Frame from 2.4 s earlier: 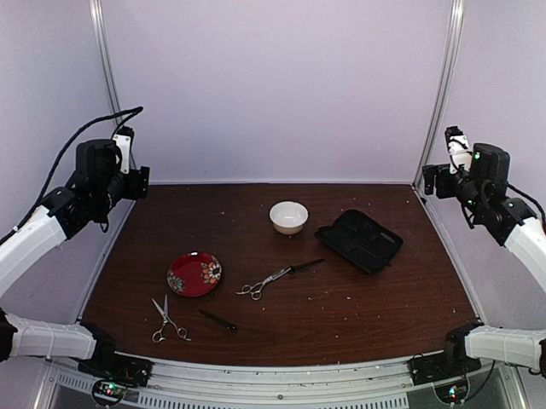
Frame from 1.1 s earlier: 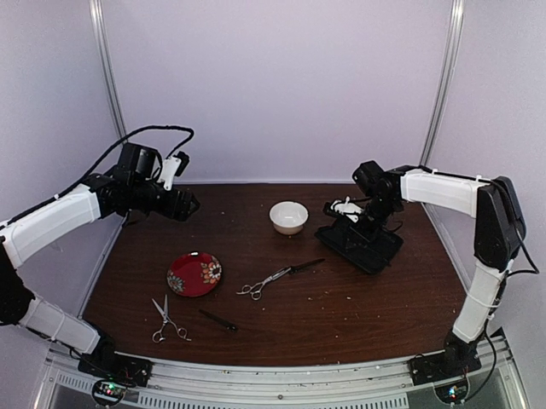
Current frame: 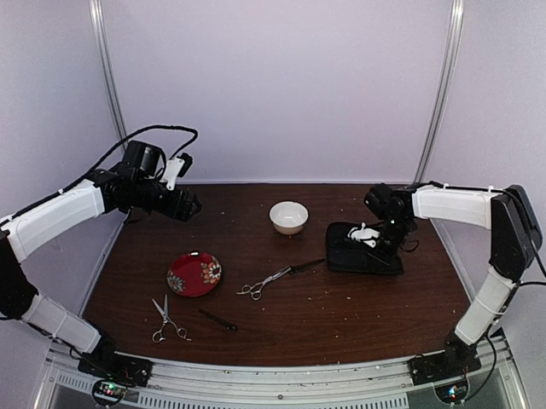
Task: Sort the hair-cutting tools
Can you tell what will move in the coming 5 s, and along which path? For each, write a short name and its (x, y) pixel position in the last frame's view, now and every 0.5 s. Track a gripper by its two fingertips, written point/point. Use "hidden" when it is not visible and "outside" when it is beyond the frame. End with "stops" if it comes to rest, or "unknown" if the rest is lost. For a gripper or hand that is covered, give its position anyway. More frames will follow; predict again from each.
black zippered tool case: (364, 249) (366, 270) (367, 292) (368, 300) (369, 299) stops
robot's left gripper: (178, 199)/(201, 208) (177, 202)/(200, 211) (199, 237)/(220, 252) (227, 273)/(236, 282) (239, 280)/(245, 286) (242, 281)/(247, 286) (243, 281)/(249, 287) (245, 285)/(246, 286) (236, 274)/(237, 275) (246, 259)/(246, 259) (240, 266)/(244, 273)
robot's right gripper: (372, 270)/(372, 269) (376, 314)/(376, 313) (365, 333)/(364, 332) (375, 301)/(375, 281) (396, 288)/(403, 272) (399, 281)/(408, 266) (400, 279)/(409, 265) (400, 277)/(409, 263) (400, 277)/(410, 262) (396, 273)/(401, 264) (391, 273)/(395, 266)

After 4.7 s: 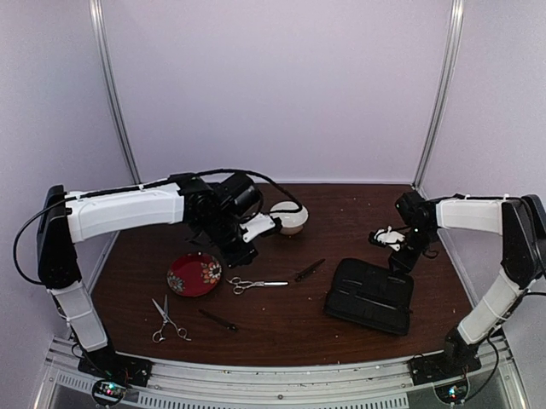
black zippered tool case: (369, 296) (369, 296) (369, 296) (369, 296) (369, 297) (369, 297) (368, 298) (362, 305) (358, 306) (355, 303) (352, 299)
silver thinning shears: (254, 285) (254, 285) (254, 285) (254, 285) (254, 285) (255, 285) (255, 282) (267, 270) (288, 283) (307, 303) (314, 309)
robot's left gripper: (248, 261)/(248, 261) (240, 281)/(242, 285) (240, 294)/(241, 297) (238, 295)/(238, 296) (235, 282)/(239, 291) (238, 288)/(240, 294) (237, 290)/(238, 290) (245, 273)/(245, 274) (270, 300)/(270, 301) (283, 314)/(284, 315) (290, 315)/(291, 316)
robot's right gripper: (392, 272)/(397, 264) (391, 273)/(394, 268) (391, 274)/(393, 270) (390, 274)/(392, 272) (389, 274)/(391, 272) (389, 275)/(390, 272) (388, 273)/(389, 272) (379, 273)/(379, 273) (369, 275)/(369, 274) (372, 268)/(372, 267) (371, 260)/(371, 259)

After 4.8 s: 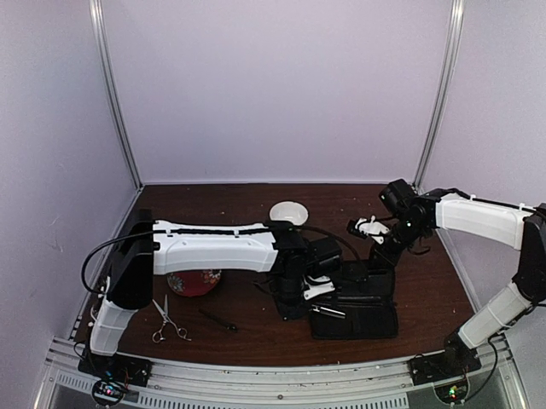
silver thinning shears: (314, 308) (313, 310) (318, 311) (327, 310) (343, 312) (343, 312) (342, 312) stops
robot's left gripper: (291, 313)/(291, 314) (290, 314)/(290, 315) (297, 316)/(298, 317) (311, 319)/(312, 320) (324, 322)/(325, 323) (325, 322)/(326, 323) (324, 321)/(325, 322) (323, 322)/(323, 323) (324, 322)/(328, 326) (305, 286)/(316, 298) (314, 292)/(320, 297)
robot's right gripper: (370, 262)/(371, 262) (370, 258)/(371, 258) (370, 256)/(371, 255) (370, 254)/(371, 253) (370, 253)/(371, 252) (389, 245)/(397, 234) (411, 292)/(417, 280) (405, 302)/(408, 295) (388, 310)/(390, 305) (384, 304)/(386, 298) (389, 294)/(392, 288)

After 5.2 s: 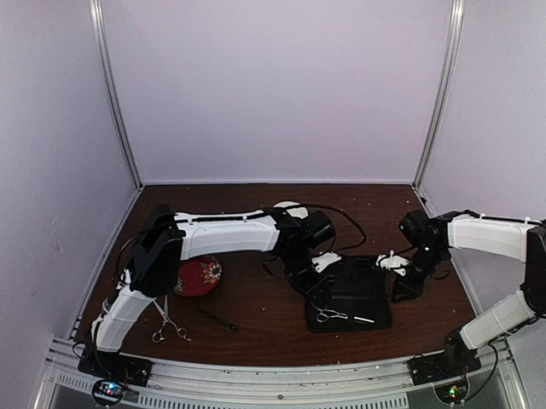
silver thinning shears: (340, 315) (345, 317) (353, 318) stops
silver pointed scissors: (168, 321) (168, 321) (168, 321) (168, 321) (168, 321) (168, 321) (168, 322) (167, 322) (176, 324) (206, 331) (210, 331)
black hair clip: (219, 320) (219, 320) (219, 320) (219, 320) (219, 320) (219, 320) (219, 320) (219, 320) (221, 321) (231, 321) (234, 321)
robot's left gripper: (316, 300)/(323, 305) (319, 312)/(326, 317) (333, 313)/(340, 317) (328, 307)/(337, 314) (277, 270)/(288, 282) (209, 300)/(225, 316) (162, 303)/(184, 310) (159, 324)/(183, 323) (171, 321)/(183, 318) (206, 320)/(226, 316) (176, 336)/(177, 336)
robot's right gripper: (394, 301)/(396, 293) (399, 322)/(399, 314) (396, 325)/(395, 317) (398, 319)/(398, 310) (399, 293)/(400, 281) (385, 293)/(386, 281) (380, 296)/(381, 284) (378, 299)/(378, 287) (377, 301)/(377, 289) stops

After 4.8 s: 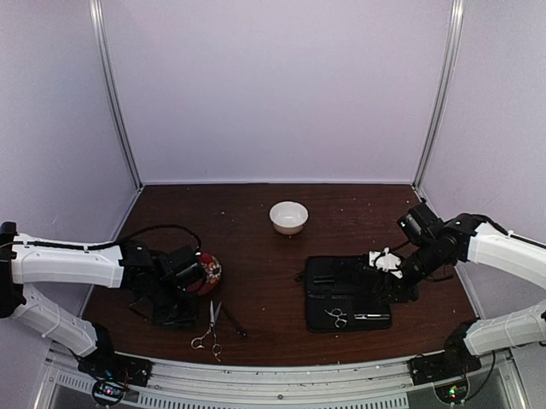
silver pointed scissors: (210, 331) (210, 331) (247, 336) (250, 337) (250, 337) (250, 337) (250, 337) (254, 341) (268, 335) (357, 275) (396, 289)
robot's left gripper: (189, 325)/(194, 324) (189, 338)/(189, 338) (254, 340)/(255, 341) (228, 241)/(247, 249) (208, 199)/(232, 205) (206, 198)/(227, 200) (205, 195)/(225, 196) (205, 196)/(225, 197) (203, 195)/(223, 196) (221, 204)/(240, 210) (260, 262)/(260, 262)
robot's right gripper: (374, 303)/(374, 291) (374, 304)/(374, 292) (373, 305)/(374, 292) (351, 301)/(350, 288) (283, 337)/(282, 323) (268, 350)/(267, 338) (268, 352)/(267, 342) (267, 348)/(267, 346) (291, 338)/(291, 336) (380, 286)/(380, 285) (412, 297)/(412, 296)

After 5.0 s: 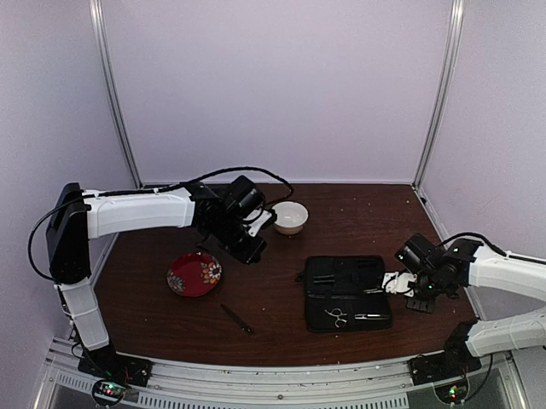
silver pointed scissors: (396, 289) (396, 285) (390, 297) (386, 297) (378, 299) (358, 303) (346, 306) (345, 307) stops
robot's left gripper: (257, 259)/(258, 260) (276, 287)/(276, 288) (282, 301)/(283, 302) (287, 308)/(287, 308) (295, 311)/(295, 312) (299, 310)/(299, 310) stops
robot's right gripper: (412, 297)/(412, 296) (414, 293)/(414, 292) (409, 303)/(409, 302) (401, 304)/(401, 303) (391, 307)/(391, 306) (375, 311)/(375, 310) (364, 317)/(364, 313) (364, 311)/(365, 301) (362, 298)/(363, 294) (360, 302)/(360, 299) (357, 304)/(358, 301)

